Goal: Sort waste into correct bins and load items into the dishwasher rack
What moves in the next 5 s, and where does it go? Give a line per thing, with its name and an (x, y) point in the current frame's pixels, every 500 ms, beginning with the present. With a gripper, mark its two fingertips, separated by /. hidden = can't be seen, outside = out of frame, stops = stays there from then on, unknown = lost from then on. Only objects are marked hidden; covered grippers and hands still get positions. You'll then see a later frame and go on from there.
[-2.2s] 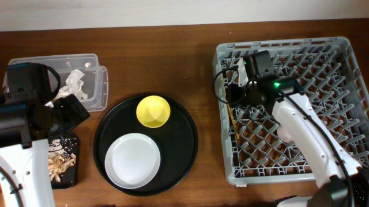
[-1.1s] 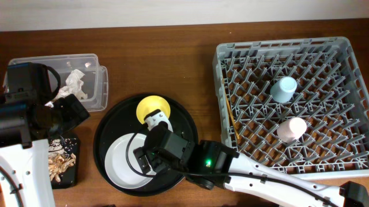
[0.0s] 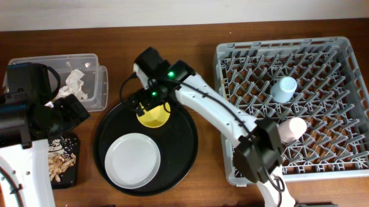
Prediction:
yellow bowl: (153, 112) (153, 112) (153, 112) (156, 111) (160, 111) (224, 68) (239, 58) (253, 48) (267, 50) (278, 60) (283, 64)
robot's right gripper: (133, 110)/(156, 98) (128, 121)/(142, 114) (135, 120)/(146, 115) (138, 124)/(143, 121) (143, 117)/(143, 117) (211, 58)/(211, 58) (270, 29)/(270, 29) (264, 30)/(264, 30) (271, 40)/(271, 44) (296, 50)/(297, 57) (327, 31)/(330, 34)

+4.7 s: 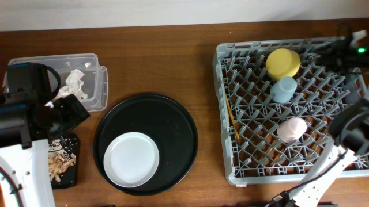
yellow bowl: (283, 64) (283, 64) (283, 64) (283, 64) (292, 64) (297, 64) (297, 65) (297, 66) (298, 66) (297, 66) (286, 63)
light blue cup: (284, 90) (284, 90) (284, 90) (284, 90) (289, 89) (292, 89) (292, 89) (292, 89) hidden (292, 89) (283, 86)
wooden chopsticks: (231, 110) (231, 110) (231, 110) (231, 110) (232, 100) (234, 95) (234, 95) (234, 95) (234, 95) (233, 95) (226, 100)
robot's right gripper: (317, 50)/(319, 58) (292, 39)/(292, 39) (284, 56)/(286, 56) (284, 55)/(284, 55) (291, 69)/(291, 69) (314, 59)/(314, 59) (312, 72)/(312, 72) (275, 44)/(291, 49) (216, 74)/(244, 75) (222, 92)/(230, 92) (213, 101)/(216, 100)

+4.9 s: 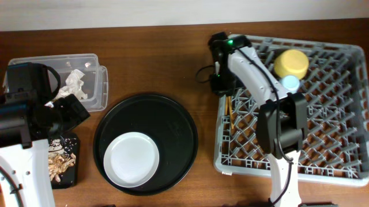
yellow bowl: (291, 64) (268, 57) (273, 53) (281, 53) hidden (280, 53) stops
white plate: (131, 159) (131, 159) (131, 159) (131, 159) (131, 159) (131, 159) (131, 159) (131, 159) (140, 149) (153, 132) (183, 100)
grey dishwasher rack: (293, 110) (282, 101) (287, 97) (292, 96) stops
light blue cup: (287, 88) (268, 81) (274, 76) (281, 76) hidden (280, 76) stops
wooden chopsticks: (229, 99) (216, 103) (222, 98) (230, 97) stops
robot's right gripper: (220, 96)/(224, 96) (202, 108)/(205, 107) (219, 91)/(222, 92) (220, 94)/(223, 94) (215, 87)/(229, 86) (214, 101)/(232, 98) (170, 114)/(202, 105) (147, 130)/(158, 126) (150, 148)/(159, 147) (156, 154)/(156, 154) (207, 98)/(207, 98)

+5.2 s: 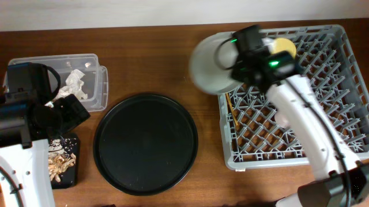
white plate: (219, 63) (258, 60) hidden hidden hidden (250, 71) stops
robot's right gripper: (253, 71)/(253, 71) (290, 65)/(290, 65) (274, 60)/(274, 60) (253, 62)/(270, 63) (232, 81)/(268, 84) (282, 143)/(321, 154) (274, 168)/(307, 184) (283, 162)/(314, 182) (278, 126)/(298, 137) (266, 120)/(286, 125) (261, 125)/(291, 124)

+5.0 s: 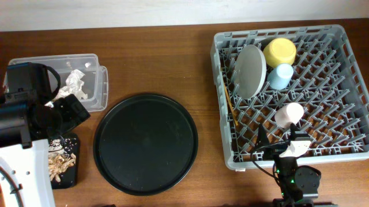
robot's left gripper: (46, 137)/(80, 113) (46, 137)/(80, 113) (46, 137)/(80, 113) (47, 147)/(82, 123) (81, 144)/(112, 130) (102, 138)/(132, 137) (101, 133)/(131, 133) stops

